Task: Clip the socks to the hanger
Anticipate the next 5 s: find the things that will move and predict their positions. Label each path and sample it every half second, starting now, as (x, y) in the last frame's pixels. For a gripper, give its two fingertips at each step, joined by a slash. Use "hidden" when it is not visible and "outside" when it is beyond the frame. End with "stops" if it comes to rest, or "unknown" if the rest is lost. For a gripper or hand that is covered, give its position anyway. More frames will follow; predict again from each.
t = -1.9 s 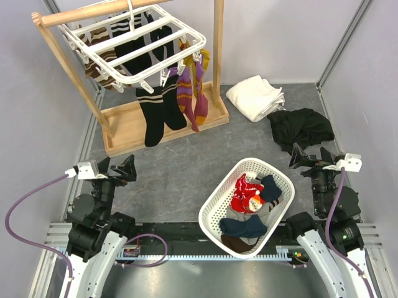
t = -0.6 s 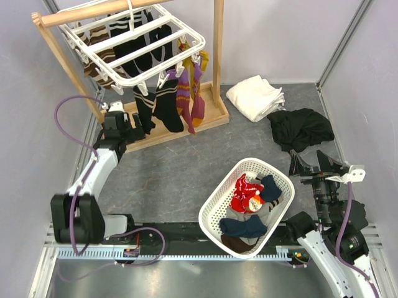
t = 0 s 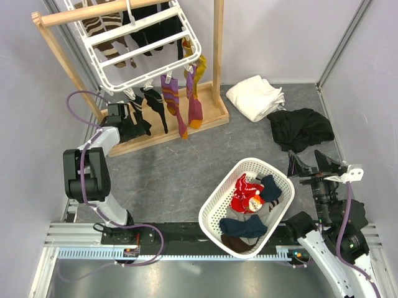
white laundry basket: (247, 207) (247, 207) (247, 207) (244, 191) (246, 168) stops
wooden hanging stand: (137, 78) (137, 78) (137, 78) (137, 78) (137, 78) (137, 78) (137, 78) (145, 84) stops
white clip hanger: (132, 42) (136, 41) (133, 39) (131, 41) (131, 43) (131, 42) (130, 43) (137, 47) stops
red Christmas sock: (248, 194) (248, 194) (248, 194) (244, 181) (246, 160) stops
robot's left gripper: (127, 140)/(143, 133) (140, 156)/(156, 149) (161, 172)/(177, 167) (152, 169)/(169, 164) (137, 160)/(155, 154) (127, 136)/(144, 127) (133, 141)/(149, 132) (148, 148)/(165, 142) (157, 169)/(173, 162) (130, 134)/(151, 135) (125, 111)/(147, 115)
robot's right gripper: (290, 150)/(314, 149) (261, 147)/(283, 145) (241, 167)/(260, 168) (236, 157)/(254, 161) (238, 118)/(257, 120) (246, 122)/(265, 120) (247, 134)/(265, 131) (251, 134)/(270, 129) (252, 140)/(271, 134) (251, 146)/(268, 137) (233, 143)/(246, 129)

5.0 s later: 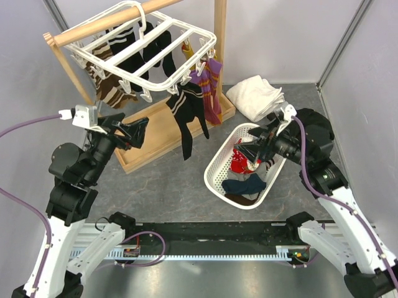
robot's left gripper: (125, 112)/(147, 116) (122, 95)/(143, 98) (128, 91)/(144, 93) (133, 89)/(141, 90) (137, 89)/(137, 89) (140, 90)/(140, 90) (142, 90)/(142, 90) (135, 92)/(147, 91) (137, 91)/(155, 94) (138, 90)/(151, 91) (138, 91)/(149, 92)
robot's right gripper: (235, 145)/(248, 131) (191, 133)/(202, 113) (163, 128)/(174, 105) (155, 125)/(168, 103) (150, 120)/(162, 97) (145, 113)/(156, 92) (146, 105)/(152, 93) (148, 99)/(148, 99) stops

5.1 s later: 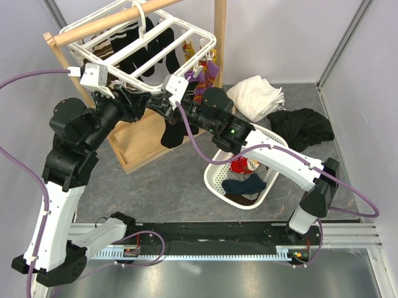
red Christmas sock: (246, 157) (246, 157) (246, 157) (246, 157) (246, 157) (246, 157) (246, 157) (246, 157) (246, 157) (243, 154) (237, 147)
robot's left gripper: (138, 91)/(149, 92) (136, 91)/(150, 93) (137, 91)/(149, 94) (140, 93)/(143, 94) (136, 94)/(140, 94) (135, 95)/(138, 94) (138, 96)/(141, 96) stops
robot's right gripper: (146, 101)/(146, 101) (146, 101)/(146, 101) (145, 101)/(145, 101) (145, 102)/(145, 102) (150, 116)/(159, 100) (196, 138)/(211, 124) (250, 147)/(266, 147) (253, 159)/(260, 164) (251, 162)/(254, 165) (254, 152)/(254, 152) (237, 133)/(237, 133)

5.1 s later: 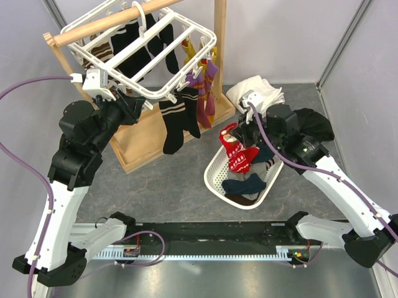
red Christmas sock: (236, 146) (191, 145) (174, 144) (166, 136) (164, 129) (163, 130) (160, 129) (155, 126) (150, 124) (143, 119) (144, 122)
robot's left gripper: (140, 97)/(143, 97) (141, 97)/(144, 97) (141, 97)/(144, 97) (141, 97)/(144, 97) (141, 98)/(144, 98) (138, 98)/(142, 98) (138, 98)/(142, 98) (138, 98)/(141, 98) (121, 102)/(141, 102) (91, 104)/(115, 101) (97, 96)/(122, 94)
robot's right gripper: (231, 131)/(231, 131) (188, 133)/(188, 133) (164, 130)/(164, 130) (156, 120)/(156, 120) (156, 111)/(156, 111) (155, 111)/(155, 111) (153, 109)/(153, 109) (150, 104)/(150, 104) (146, 106)/(149, 98) (155, 118)/(167, 96) (187, 133)/(201, 109)

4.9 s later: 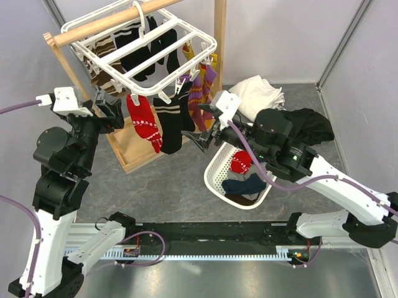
red Christmas sock: (144, 122) (143, 121) (144, 123) (146, 123) (160, 121) (174, 113) (160, 118) stops
robot's left gripper: (93, 99)/(120, 97) (102, 89)/(119, 88) (114, 82)/(121, 83) (119, 81)/(119, 81) (131, 88)/(131, 88) (141, 92)/(141, 92) (136, 91)/(138, 91) (123, 88)/(137, 88) (118, 84)/(131, 83) (118, 81)/(128, 79) (125, 78)/(127, 78)
robot's right gripper: (183, 130)/(197, 106) (194, 144)/(207, 121) (194, 147)/(206, 122) (192, 150)/(204, 126) (180, 156)/(189, 131) (156, 141)/(165, 115) (139, 129)/(148, 105) (143, 121)/(155, 97) (146, 116)/(159, 93) stops

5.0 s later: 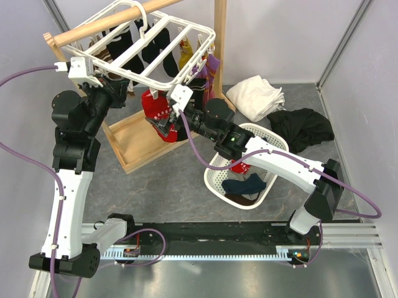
red Christmas sock: (160, 115) (166, 116) (170, 116) (180, 117) (177, 109) (174, 110) (176, 105) (176, 111) (180, 110) (175, 113) (177, 119)
robot's left gripper: (125, 78)/(127, 78) (138, 85)/(140, 86) (138, 87)/(140, 87) (144, 87)/(146, 88) (146, 83)/(147, 84) (149, 86)/(150, 86) (150, 87)/(151, 87) (150, 87)/(151, 87) (144, 92)/(150, 92) (136, 90)/(147, 87) (143, 90)/(154, 85)
robot's right gripper: (147, 117)/(160, 94) (149, 125)/(159, 100) (143, 122)/(148, 102) (145, 109)/(149, 94) (157, 103)/(164, 96) (155, 100)/(160, 94) (152, 97)/(154, 93) stops

